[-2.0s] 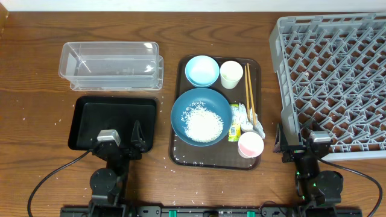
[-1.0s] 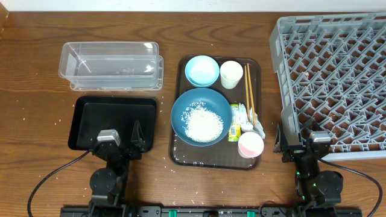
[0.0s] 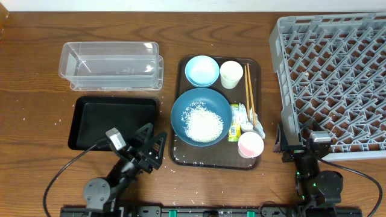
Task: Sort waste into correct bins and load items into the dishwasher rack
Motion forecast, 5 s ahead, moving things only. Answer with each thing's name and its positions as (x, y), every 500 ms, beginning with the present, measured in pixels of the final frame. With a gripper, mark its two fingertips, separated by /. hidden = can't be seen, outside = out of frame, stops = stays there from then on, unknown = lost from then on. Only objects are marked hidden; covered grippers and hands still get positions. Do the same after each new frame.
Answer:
large dark blue plate: (201, 117) (201, 117) (201, 117) (201, 117) (201, 117) (201, 117) (199, 117) (195, 119) (190, 115) (184, 112) (166, 107)
white rice: (203, 124) (203, 124) (203, 124) (203, 124) (203, 124) (203, 124) (202, 125) (200, 127) (188, 126) (178, 125) (160, 120)
left gripper: (150, 124)/(165, 133) (176, 117)/(192, 123) (201, 109)/(219, 113) (217, 110)/(235, 112) (225, 117)/(242, 117) (228, 120)/(245, 122) (226, 122)/(237, 124) (222, 123)/(229, 125) (214, 116)/(220, 118) (203, 108)/(209, 110) (175, 94)/(180, 96)

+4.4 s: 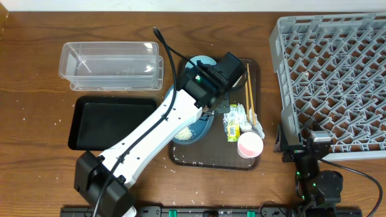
large dark blue plate: (188, 113) (169, 108) (150, 104) (136, 101) (124, 101) (114, 99) (113, 97) (113, 97) (120, 98) (155, 109) (190, 120)
white rice: (181, 125) (164, 121) (147, 117) (134, 118) (125, 123) (118, 127) stops
left gripper: (209, 111)/(215, 112) (181, 97)/(186, 99) (153, 82)/(157, 86) (131, 77)/(134, 82) (114, 79)/(113, 84) (99, 80)/(97, 85) (98, 78)/(95, 83) (98, 79)/(95, 84) (106, 81)/(104, 86) (150, 94)/(150, 99) (193, 106)/(195, 112)

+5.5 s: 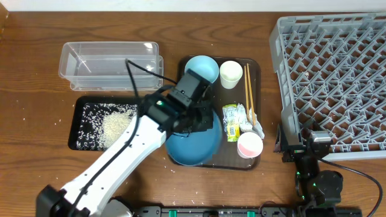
large dark blue plate: (194, 136) (207, 134) stops
left gripper: (205, 119)/(204, 125) (204, 118)/(202, 125) (199, 96)/(212, 98) (200, 88)/(213, 90) (172, 86)/(186, 88) (124, 88)/(139, 88) (77, 90)/(93, 88) (68, 90)/(83, 88) stops
right gripper: (279, 124)/(315, 122) (279, 124)/(315, 122) (279, 124)/(315, 122) (279, 124)/(315, 122) (277, 125)/(310, 120) (275, 128)/(303, 118) (272, 130)/(295, 116) (262, 149)/(261, 133) (239, 152)/(246, 139) (235, 150)/(245, 142) (237, 149)/(245, 145)

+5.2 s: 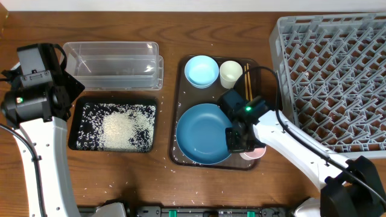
pink cup: (253, 147) (291, 124) (341, 92) (385, 66) (384, 79) (383, 92) (382, 101) (381, 107) stops
right gripper: (238, 149)/(245, 146) outside outside outside outside outside outside (341, 77)/(335, 61) (291, 90)/(290, 74) (237, 106)/(240, 90) (191, 136)/(192, 123)

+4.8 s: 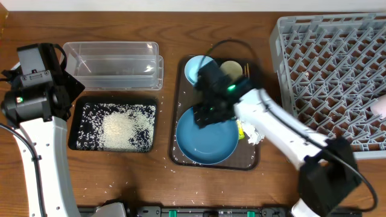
large dark blue plate: (207, 134) (208, 134) (211, 122) (214, 110) (239, 87) (279, 57) (319, 27) (338, 26) (342, 40) (341, 47) (341, 47)
right gripper: (200, 125)/(196, 110) (175, 157)/(183, 148) (178, 141)/(186, 134) (182, 126)/(189, 119) (217, 97)/(222, 91) (273, 59)/(274, 53) (328, 21)/(327, 16) (357, 31)/(355, 25) outside outside (279, 70)/(282, 55)

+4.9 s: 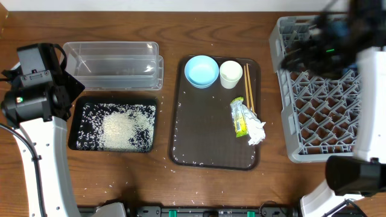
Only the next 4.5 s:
yellow snack wrapper: (239, 117) (239, 117) (239, 117) (239, 117) (239, 117) (238, 118) (235, 118) (231, 116) hidden (138, 76)
left gripper: (68, 90)/(83, 88) (68, 90)/(83, 88) (115, 97)/(130, 92) (167, 104)/(181, 99) (224, 113)/(241, 113) (229, 118)/(243, 119) (230, 121)/(241, 121) (209, 110)/(216, 112) (166, 91)/(175, 93) (132, 76)/(147, 77)
right gripper: (283, 68)/(286, 54) (264, 82)/(265, 58) (297, 75)/(304, 51) (324, 70)/(335, 46) stops

